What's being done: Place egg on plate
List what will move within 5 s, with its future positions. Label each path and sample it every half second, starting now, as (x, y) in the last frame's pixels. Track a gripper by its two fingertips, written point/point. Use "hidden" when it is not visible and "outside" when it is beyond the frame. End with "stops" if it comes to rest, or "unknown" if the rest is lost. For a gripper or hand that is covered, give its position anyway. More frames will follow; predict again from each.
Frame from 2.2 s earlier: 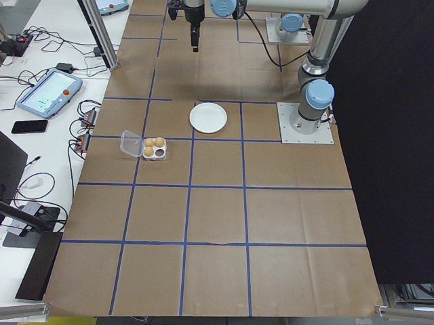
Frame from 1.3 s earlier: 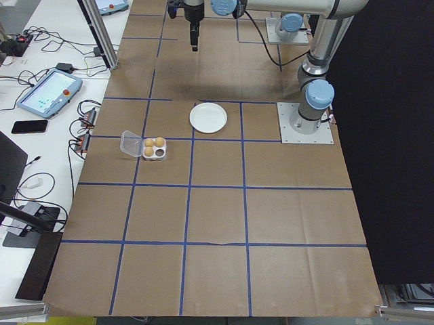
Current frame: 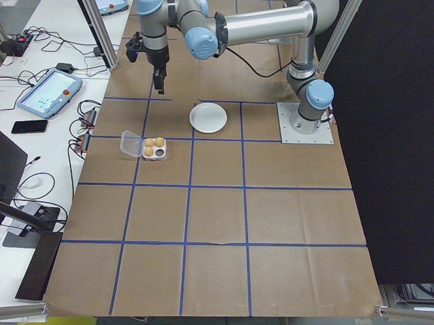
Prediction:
brown egg: (160, 142) (160, 142) (160, 142) (160, 142) (160, 142) (160, 142) (160, 142) (160, 143) (162, 137) (167, 126) (172, 115)
robot's left gripper: (162, 93)/(164, 77) (145, 119)/(149, 102) (154, 133)/(157, 115) (158, 146)/(161, 130) (161, 151)/(164, 136) (158, 151)/(161, 136) (159, 149)/(161, 138) (160, 147)/(161, 141) (160, 144)/(160, 142) (158, 138)/(159, 136) (171, 117)/(171, 114)

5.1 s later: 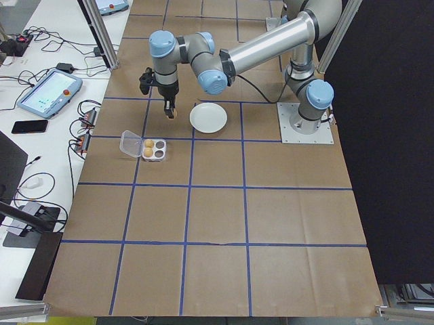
brown egg: (172, 113) (185, 110) (198, 107) (202, 109) (201, 114) (199, 118) (194, 119) stops
robot's left gripper: (173, 114)/(173, 111) (190, 94)/(190, 92) (203, 104)/(203, 102) (204, 113)/(205, 107) (203, 116)/(204, 102) (200, 110)/(200, 96) (185, 106)/(186, 92) (165, 125)/(166, 109) (155, 138)/(159, 122) (151, 138)/(164, 125) (147, 137)/(166, 129)

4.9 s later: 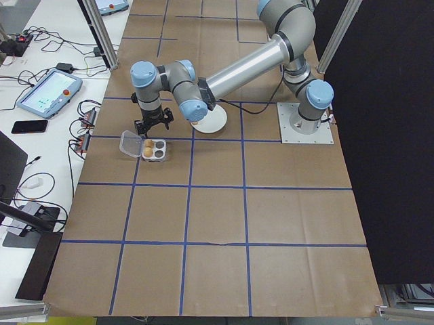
robot's left gripper: (147, 137)/(167, 128) (139, 140)/(160, 134) (136, 146)/(156, 140) (138, 149)/(158, 143) (139, 151)/(158, 146) (139, 153)/(156, 149) (142, 154)/(155, 150) (143, 157)/(154, 154) (143, 156)/(152, 153) (144, 153)/(149, 152) (141, 148)/(147, 147)

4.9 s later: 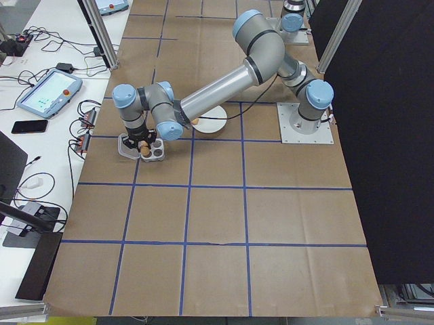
brown egg: (144, 150) (156, 135) (168, 120) (193, 96) (202, 97) (205, 104) (208, 110) (207, 110) (206, 108) (205, 106) hidden
robot's left gripper: (142, 150)/(147, 148) (144, 136)/(149, 135) (168, 117)/(173, 115) (193, 94)/(197, 92) (205, 100)/(208, 97) (208, 110)/(209, 106) (207, 113)/(210, 100) (200, 111)/(204, 97) (193, 106)/(195, 92) (176, 110)/(177, 95) (144, 127)/(146, 110)

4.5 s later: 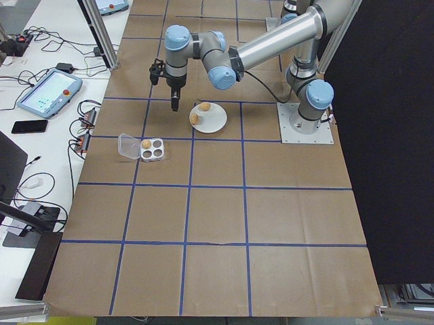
brown egg: (146, 144) (146, 144) (146, 144) (146, 144) (146, 144) (146, 145) (145, 145) (145, 145) (144, 145) (144, 144) (154, 131)
robot's left gripper: (176, 110)/(178, 94) (145, 127)/(147, 110) (137, 144)/(138, 127) (146, 151)/(147, 135) (147, 153)/(149, 138) (148, 152)/(148, 142) (146, 151)/(147, 141) (146, 151)/(146, 141) (146, 150)/(147, 144) (145, 148)/(146, 143) (148, 134)/(148, 130)

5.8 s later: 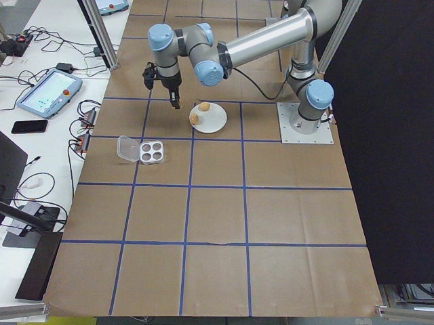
brown egg: (176, 104) (197, 107) (213, 111) (217, 112) (221, 114) stops
robot's left gripper: (195, 100)/(194, 96) (212, 106)/(212, 103) (213, 117)/(212, 107) (211, 119)/(210, 105) (200, 109)/(199, 94) (194, 77)/(192, 63) (202, 53)/(199, 39) (211, 53)/(210, 39) (209, 55)/(210, 42) (203, 54)/(204, 41) (201, 52)/(202, 39)

